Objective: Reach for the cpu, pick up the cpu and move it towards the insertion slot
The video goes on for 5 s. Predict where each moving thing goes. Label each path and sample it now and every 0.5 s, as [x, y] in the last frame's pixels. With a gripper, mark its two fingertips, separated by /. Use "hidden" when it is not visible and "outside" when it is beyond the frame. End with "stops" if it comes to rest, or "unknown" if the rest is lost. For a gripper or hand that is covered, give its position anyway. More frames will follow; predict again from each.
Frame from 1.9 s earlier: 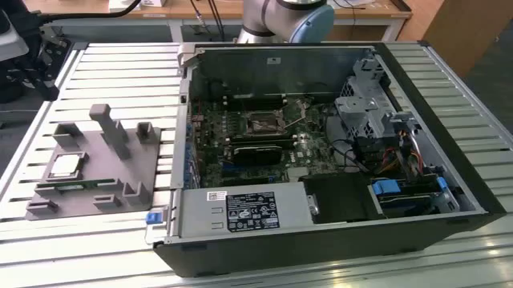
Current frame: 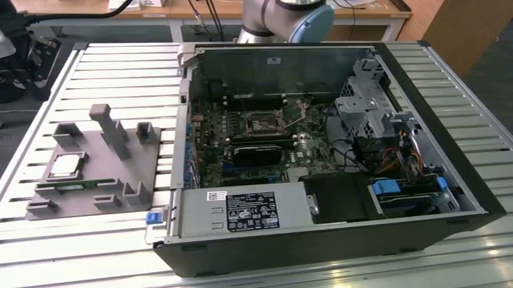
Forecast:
black robot gripper: [6, 96]/[44, 99] [4, 98]/[41, 100] [2, 99]/[37, 101] [1, 101]/[33, 101] [0, 102]/[31, 102] [0, 103]/[31, 103] [0, 105]/[30, 104] [0, 106]/[30, 105] [0, 108]/[30, 106] [0, 110]/[31, 109] [0, 114]/[31, 112]

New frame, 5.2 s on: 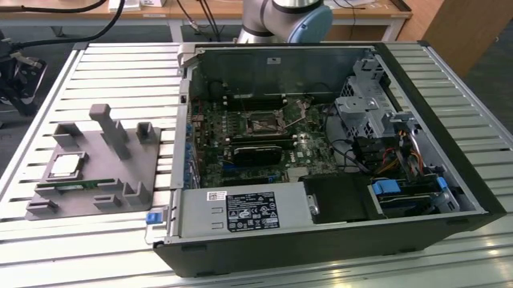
black robot gripper: [0, 115]/[31, 114] [0, 119]/[33, 117] [0, 123]/[35, 120] [0, 125]/[37, 123] [1, 127]/[41, 124] [7, 129]/[46, 127] [12, 131]/[51, 129] [14, 134]/[52, 131] [16, 137]/[55, 135] [18, 140]/[58, 138] [19, 143]/[60, 141]

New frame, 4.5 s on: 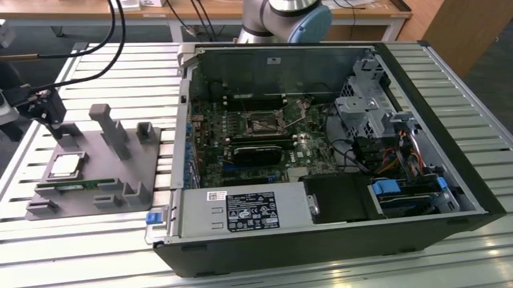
black robot gripper: [18, 140]/[58, 138] [19, 143]/[60, 141] [21, 145]/[61, 143] [22, 146]/[63, 144] [23, 148]/[64, 145] [25, 149]/[65, 146] [26, 150]/[66, 148] [28, 151]/[68, 149] [29, 153]/[69, 150] [31, 154]/[70, 151] [32, 155]/[71, 153]

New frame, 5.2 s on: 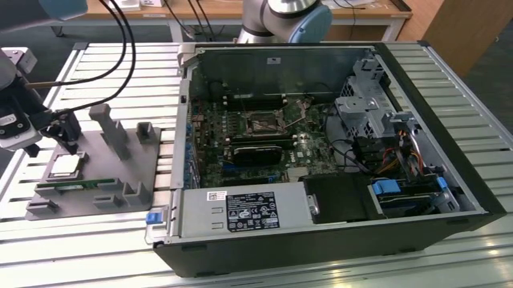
black robot gripper: [34, 156]/[73, 154] [36, 158]/[75, 156] [38, 161]/[77, 159] [40, 163]/[79, 161] [41, 165]/[80, 162] [43, 166]/[82, 163] [44, 167]/[82, 164] [45, 168]/[82, 165] [47, 170]/[82, 167] stops

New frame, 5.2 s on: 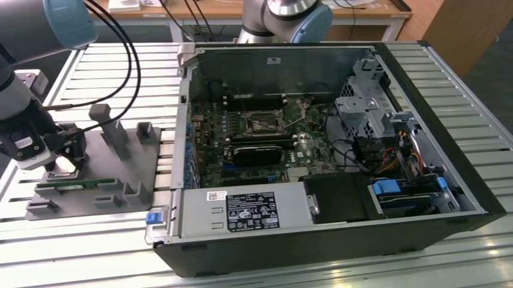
silver CPU in carrier: [65, 166] [64, 164] [61, 160] [57, 156] [55, 154] [53, 152] [52, 151] [50, 149] [48, 147] [47, 145] [45, 143]
black robot gripper: [51, 170]/[79, 168] [50, 169]/[78, 166] [47, 167]/[75, 163] [43, 163]/[72, 160] [41, 161]/[70, 158] [40, 160]/[69, 156] [39, 158]/[67, 155] [37, 156]/[66, 154] [35, 154]/[64, 152] [33, 152]/[63, 150] [30, 150]/[61, 148]

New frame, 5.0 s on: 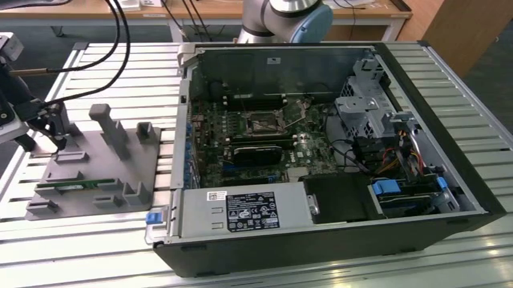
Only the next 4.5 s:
silver CPU in carrier: [45, 143] [43, 141] [42, 140] [40, 138] [39, 137] [37, 136] [36, 134] [33, 132] [30, 129] [27, 125]
black robot gripper: [30, 150]/[61, 148] [29, 148]/[59, 146] [27, 147]/[58, 144] [26, 146]/[57, 143] [24, 144]/[55, 141] [22, 143]/[54, 140] [20, 141]/[52, 138] [18, 138]/[50, 135] [14, 135]/[47, 132] [11, 132]/[45, 129]

